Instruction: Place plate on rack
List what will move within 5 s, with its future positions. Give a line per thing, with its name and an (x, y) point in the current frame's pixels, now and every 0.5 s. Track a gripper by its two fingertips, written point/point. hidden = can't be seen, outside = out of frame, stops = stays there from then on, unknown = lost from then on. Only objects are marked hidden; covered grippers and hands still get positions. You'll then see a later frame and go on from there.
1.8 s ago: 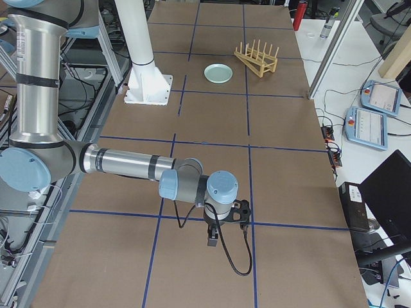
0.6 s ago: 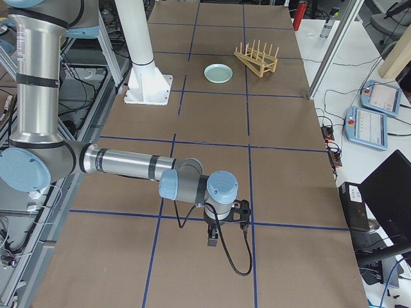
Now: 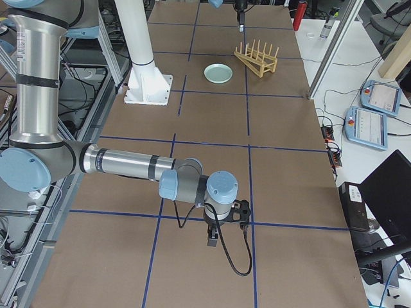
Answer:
pale green plate: (218, 73) (218, 73) (218, 73) (218, 73) (218, 73) (218, 73) (217, 74) (217, 74) (224, 63) (236, 48) (256, 32)
right gripper: (241, 31)/(241, 28) (237, 53)/(236, 50) (234, 63)/(233, 60) (232, 72)/(230, 69) (230, 80)/(228, 77) (228, 82)/(226, 79) (225, 81)/(224, 79) (222, 80)/(221, 78) (230, 64)/(229, 62) (242, 41)/(241, 39) (261, 20)/(260, 19)

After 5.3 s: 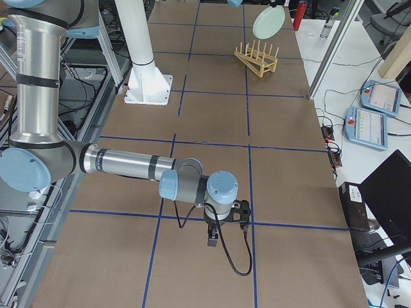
pale green plate: (269, 22) (274, 24) (273, 29) (273, 33) (271, 37) (269, 42) (268, 46) (268, 49) stops
right gripper: (274, 7)/(273, 6) (278, 10)/(276, 9) (277, 15)/(276, 14) (277, 19)/(275, 19) (275, 23)/(273, 22) (272, 28)/(270, 27) (271, 32)/(272, 29) (267, 33)/(270, 29) (260, 29)/(262, 25) (252, 25)/(253, 21) (245, 22)/(246, 19)

